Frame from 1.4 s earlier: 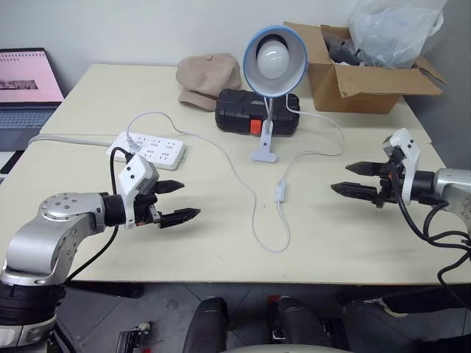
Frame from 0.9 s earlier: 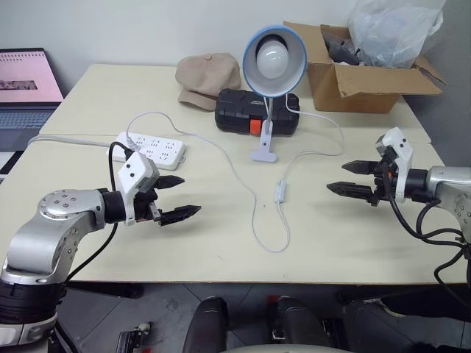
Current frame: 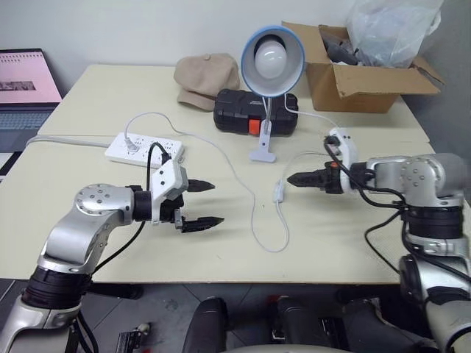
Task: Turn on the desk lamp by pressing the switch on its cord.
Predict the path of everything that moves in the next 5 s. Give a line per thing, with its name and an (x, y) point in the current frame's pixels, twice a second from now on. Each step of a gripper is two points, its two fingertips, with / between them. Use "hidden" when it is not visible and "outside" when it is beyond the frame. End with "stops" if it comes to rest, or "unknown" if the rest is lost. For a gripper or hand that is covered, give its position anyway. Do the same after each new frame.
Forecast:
white inline cord switch: (280, 191) (280, 191) (280, 191) (277, 191) (278, 188) (279, 166) (279, 150) (276, 154) (276, 159) stops
left gripper: (216, 187)/(224, 219) (220, 188)/(230, 220) (221, 186)/(230, 218) (221, 184)/(230, 216) (224, 178)/(234, 209) (240, 155)/(253, 181) (257, 151)/(268, 170) (265, 154)/(275, 169) (270, 155)/(282, 169) (274, 158)/(285, 168) (277, 161)/(286, 167)
right gripper: (288, 178)/(286, 180) (274, 179)/(272, 182) (268, 178)/(266, 180) (269, 179)/(267, 182) (273, 176)/(271, 178) (276, 152)/(275, 154) (278, 134)/(276, 136) (275, 137)/(273, 139) (273, 142)/(271, 144) stops

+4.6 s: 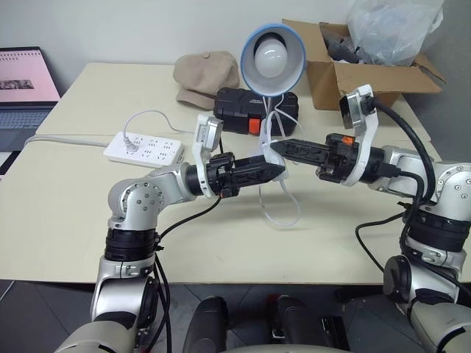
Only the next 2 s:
white inline cord switch: (274, 161) (274, 160) (276, 164) (278, 169) (281, 174)
left gripper: (275, 159)/(286, 168) (277, 162)/(286, 167) (260, 171)/(268, 187) (239, 182)/(245, 212) (225, 188)/(232, 227)
right gripper: (272, 143)/(269, 146) (272, 142)/(269, 144) (274, 148)/(272, 150) (277, 155)/(275, 157) (280, 162)/(277, 164)

